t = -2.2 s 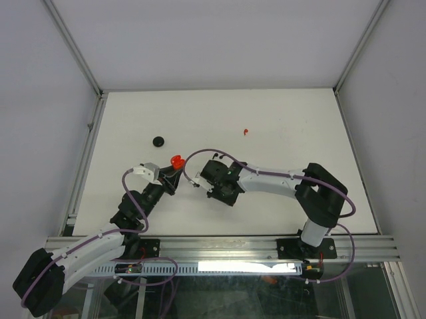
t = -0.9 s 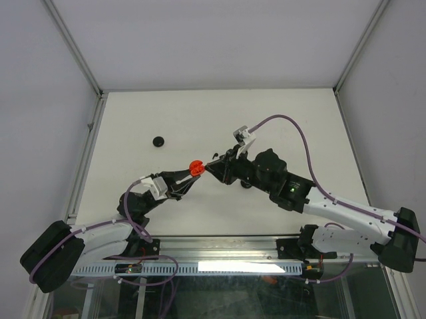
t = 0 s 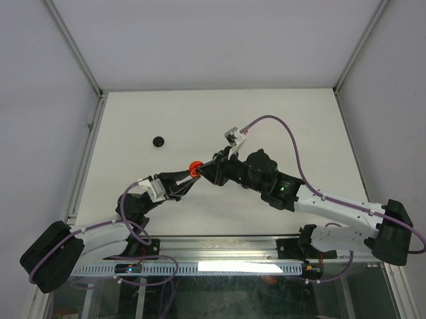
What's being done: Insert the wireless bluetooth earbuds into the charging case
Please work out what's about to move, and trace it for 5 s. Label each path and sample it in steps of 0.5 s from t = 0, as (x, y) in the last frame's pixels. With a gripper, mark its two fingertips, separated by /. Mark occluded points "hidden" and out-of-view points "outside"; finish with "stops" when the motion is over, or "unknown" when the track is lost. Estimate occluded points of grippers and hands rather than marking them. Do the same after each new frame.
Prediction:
red charging case: (196, 169) (195, 166) (194, 163) (194, 163) (193, 163) (190, 161) (188, 163) (189, 165) stops
red earbud: (198, 170) (196, 168) (196, 164) hidden hidden (193, 162) (190, 164) (192, 166) stops
red earbud: (246, 132) (246, 132) (246, 132) (246, 132) (246, 132) (246, 132) hidden hidden (246, 132) (239, 144) (231, 163)
robot's left gripper: (196, 169)/(199, 174) (196, 168)/(199, 172) (194, 164)/(197, 168) (195, 165)/(198, 170) (195, 166)/(199, 171) (189, 163)/(193, 167) (187, 167)/(191, 170) stops
robot's right gripper: (197, 169)/(198, 168) (194, 166)/(199, 164) (195, 165)/(207, 160) (194, 161)/(209, 154) (197, 161)/(213, 154) (209, 146)/(226, 141) (238, 133)/(252, 132) (245, 130)/(255, 130) (243, 129)/(250, 129) (245, 132)/(247, 132) (229, 160)/(231, 159)

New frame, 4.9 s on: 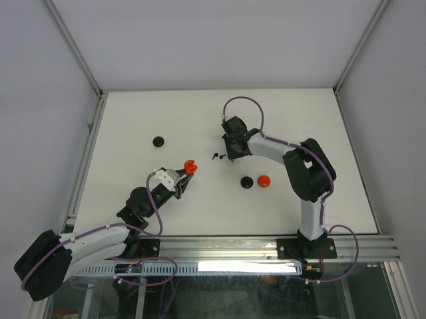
red earbud: (232, 159) (226, 184) (229, 193) (229, 192) (228, 193) (228, 192) (228, 190) hidden hidden (197, 163) (196, 165)
robot's left gripper: (189, 169)/(193, 173) (188, 168)/(192, 171) (187, 167)/(191, 170) (186, 167)/(191, 170) (186, 167)/(191, 170) (186, 167)/(191, 170) (186, 166)/(190, 169) (190, 165)/(193, 169) (196, 166)/(200, 171) stops
robot's right gripper: (231, 156)/(233, 156) (223, 183)/(225, 182) (227, 191)/(233, 187) (224, 190)/(232, 187) (226, 191)/(231, 189) (225, 190)/(228, 189) (223, 183)/(225, 183) (218, 160)/(220, 159) (204, 156)/(206, 155) (195, 161)/(197, 159) (194, 164)/(196, 162)

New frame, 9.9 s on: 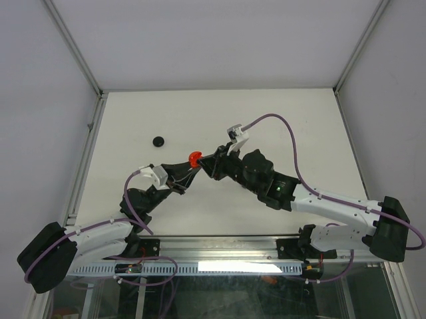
red charging case: (195, 159) (195, 158) (197, 159) (199, 160) (201, 161) (203, 167) (209, 175) (210, 177) (212, 176) (224, 179) (231, 181)
robot's left gripper: (196, 161)/(200, 165) (195, 160)/(199, 164) (198, 161)/(201, 165) (201, 163)/(204, 167) (202, 164)/(205, 168) (204, 168)/(206, 172) (210, 178)/(211, 182) (210, 176)/(211, 181) (211, 177)/(213, 178) (223, 186)/(227, 187) (220, 186)/(234, 186)
robot's right gripper: (198, 160)/(201, 158) (197, 164)/(204, 160) (197, 161)/(208, 154) (195, 168)/(204, 160) (192, 172)/(200, 165) (195, 167)/(207, 157) (201, 174)/(211, 162) (204, 185)/(210, 172) (215, 175)/(227, 162) (226, 172)/(241, 162) (228, 170)/(244, 161)

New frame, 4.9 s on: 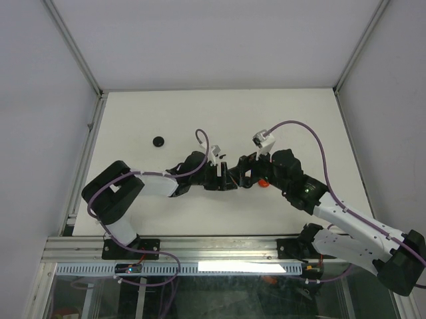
black charging case: (158, 142) (158, 142) hidden (158, 142) (158, 142) (158, 142) hidden hidden (200, 162) (206, 165) (211, 167)
robot's left gripper: (223, 186)/(236, 187) (187, 176)/(206, 173) (154, 150)/(175, 142) (151, 146)/(170, 137) (153, 144)/(165, 138) (154, 145)/(163, 140) (166, 153)/(176, 150) (183, 159)/(194, 159) (195, 158)/(206, 163) (205, 160)/(215, 168) (209, 161)/(219, 170)
robot's right gripper: (228, 170)/(244, 161) (231, 171)/(248, 162) (238, 172)/(258, 164) (240, 171)/(259, 164) (239, 172)/(259, 165) (239, 173)/(258, 165) (236, 169)/(255, 161) (231, 162)/(250, 154) (217, 165)/(233, 158) (211, 166)/(222, 161) (210, 167)/(214, 165)

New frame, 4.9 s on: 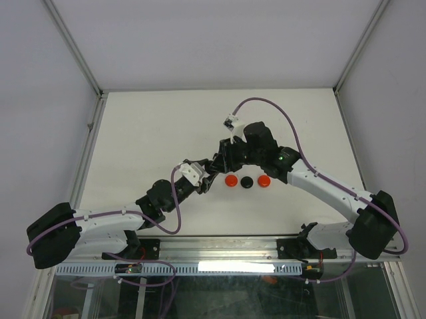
black charging case: (211, 167) (211, 167) (212, 172) (213, 180) (214, 184) (214, 187) (215, 189) (213, 189) (206, 183) (195, 172) (188, 164)
robot's left gripper: (209, 161)/(219, 170) (206, 158)/(221, 173) (202, 166)/(215, 182) (208, 174)/(213, 188) (212, 182)/(214, 191) (214, 187)/(215, 192) (214, 189)/(214, 194) (212, 190)/(212, 196) (208, 180)/(210, 184) (193, 167)/(197, 169) (188, 167)/(192, 168)
robot's right gripper: (210, 167)/(215, 165) (211, 167)/(213, 166) (214, 168)/(215, 165) (216, 178)/(217, 175) (214, 184)/(215, 181) (214, 187)/(215, 184) (214, 188)/(214, 185) (213, 183)/(214, 177) (212, 180)/(215, 171) (216, 160)/(222, 152) (217, 155)/(223, 148)

